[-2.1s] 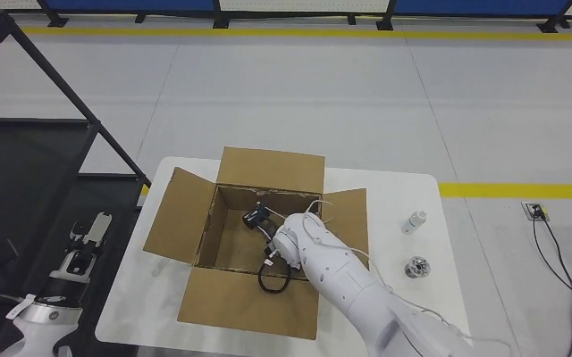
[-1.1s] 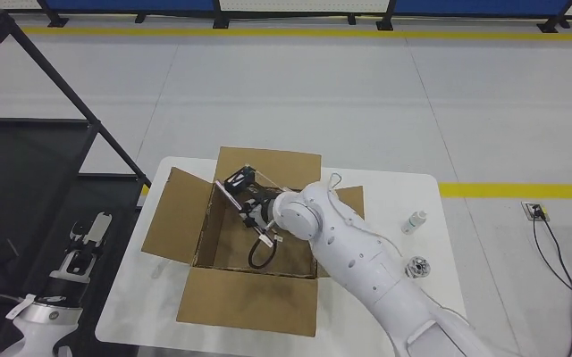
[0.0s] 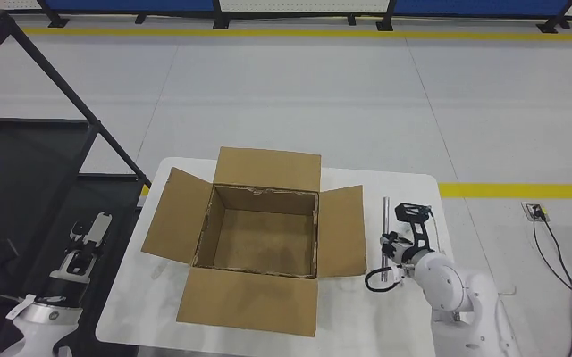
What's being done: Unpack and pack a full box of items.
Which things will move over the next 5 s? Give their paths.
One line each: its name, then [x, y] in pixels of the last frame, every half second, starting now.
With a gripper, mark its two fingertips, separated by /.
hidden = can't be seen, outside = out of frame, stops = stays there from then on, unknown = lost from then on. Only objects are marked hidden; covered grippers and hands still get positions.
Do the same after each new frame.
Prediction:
metal rod with black band: [385, 239] [380, 246] [375, 248] [364, 247] stops
robot's right gripper: [382, 238]/[383, 238] [378, 245]/[379, 245] [371, 246]/[382, 247] [380, 217]/[393, 219] [350, 212]/[365, 211] [332, 218]/[349, 218] [324, 220]/[343, 219] [364, 225]/[411, 226] [354, 243]/[399, 245] [346, 245]/[390, 246] [342, 248]/[384, 246]

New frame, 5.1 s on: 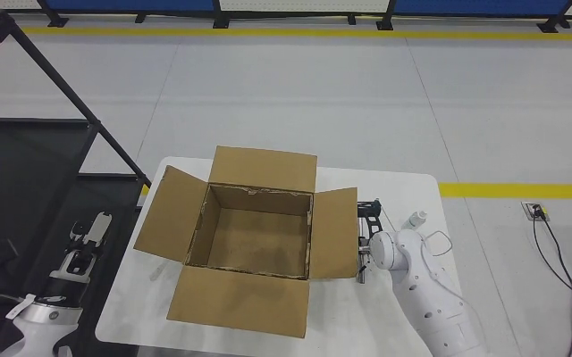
metal rod with black band: [361, 247] [361, 247] [361, 247] [361, 247] [361, 247] [387, 214] [391, 181] [310, 168] [268, 204] [270, 236] [274, 243]
robot's left gripper: [93, 223]/[106, 215] [93, 223]/[106, 215] [93, 223]/[106, 215] [93, 223]/[106, 215] [93, 223]/[106, 215] [93, 223]/[106, 215] [93, 223]/[106, 215] [74, 223]/[83, 213] [53, 225]/[58, 212] stops
robot's right gripper: [341, 244]/[386, 243] [336, 244]/[382, 242] [340, 248]/[378, 247] [349, 248]/[371, 247] [353, 247]/[365, 247] [369, 230]/[370, 230] [404, 175]/[405, 175] [303, 168]/[304, 167] [256, 213]/[257, 212] [266, 236]/[267, 235] [263, 249]/[277, 236]

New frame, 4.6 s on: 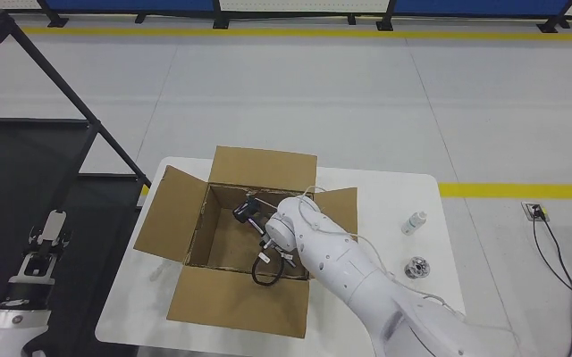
round metal part: [417, 267] [417, 267] hidden hidden hidden hidden [417, 267] [365, 243] [313, 220] [272, 201] hidden
robot's right gripper: [267, 240]/[268, 239] [262, 248]/[278, 234] [245, 229]/[262, 213] [237, 233]/[269, 204] [366, 216]/[426, 215] [399, 260]/[448, 279] [398, 259]/[437, 275] [412, 248]/[430, 255] [359, 193]/[381, 192] [250, 211]/[268, 201] [243, 241]/[259, 231]

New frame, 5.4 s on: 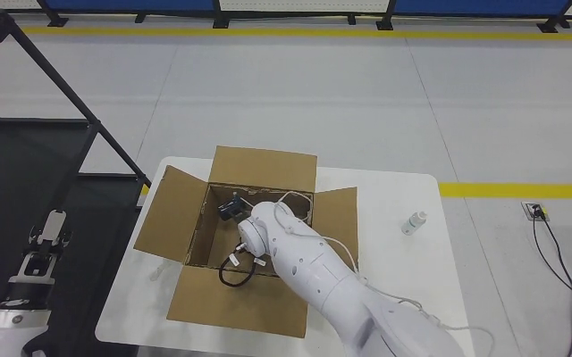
small white bottle: [414, 222] [414, 222] hidden hidden [414, 222] [414, 222] [383, 203] [345, 178] [282, 213] hidden hidden
robot's right gripper: [238, 251]/[263, 235] [221, 246]/[262, 218] [206, 222]/[252, 192] [336, 202]/[397, 198] [398, 208]/[448, 224] [402, 212]/[434, 222] [414, 198]/[424, 201] [338, 171]/[351, 169] [271, 211]/[281, 206] [279, 221]/[290, 216] [258, 231]/[302, 210]

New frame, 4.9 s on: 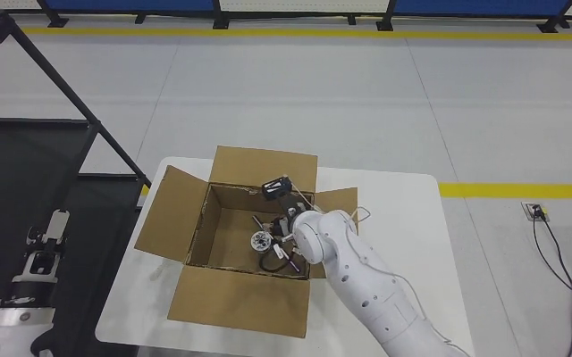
robot's left gripper: [50, 226]/[62, 212] [60, 226]/[77, 207] [101, 223]/[124, 208] [126, 218]/[151, 209] [149, 219]/[177, 216] [180, 219]/[211, 221] [199, 225]/[230, 223] [205, 228]/[238, 227] [189, 215]/[221, 215] [117, 238]/[136, 237] [158, 277]/[176, 280]
robot's right gripper: [261, 228]/[302, 210] [260, 237]/[306, 214] [305, 216]/[349, 210] [331, 210]/[368, 213] [331, 220]/[356, 226] [308, 222]/[319, 219] [272, 213]/[291, 214] [262, 226]/[288, 219] [261, 220]/[287, 212] [268, 213]/[294, 204] [295, 176]/[318, 185]

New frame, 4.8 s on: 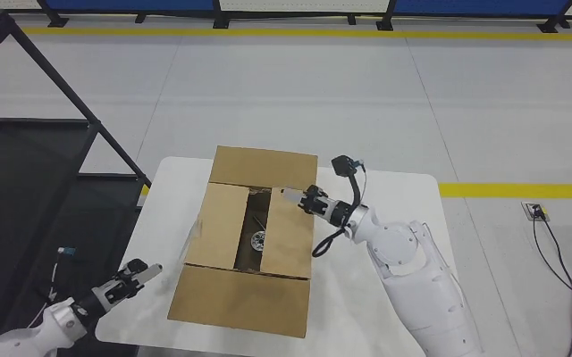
robot's left gripper: [143, 265]/[159, 267] [173, 292]/[185, 300] [179, 285]/[177, 289] [182, 258]/[183, 254] [188, 244]/[197, 237] [194, 234]/[212, 231] [200, 229]/[223, 230] [204, 226]/[228, 227] [181, 212]/[200, 206] [87, 220]/[95, 199] [105, 232]/[111, 212]
robot's right gripper: [281, 192]/[307, 194] [302, 172]/[323, 184] [309, 161]/[332, 180] [305, 155]/[316, 177] [320, 147]/[316, 165] [303, 172]/[302, 186] [283, 169]/[290, 197] [272, 183]/[279, 214] [271, 196]/[280, 224] stops

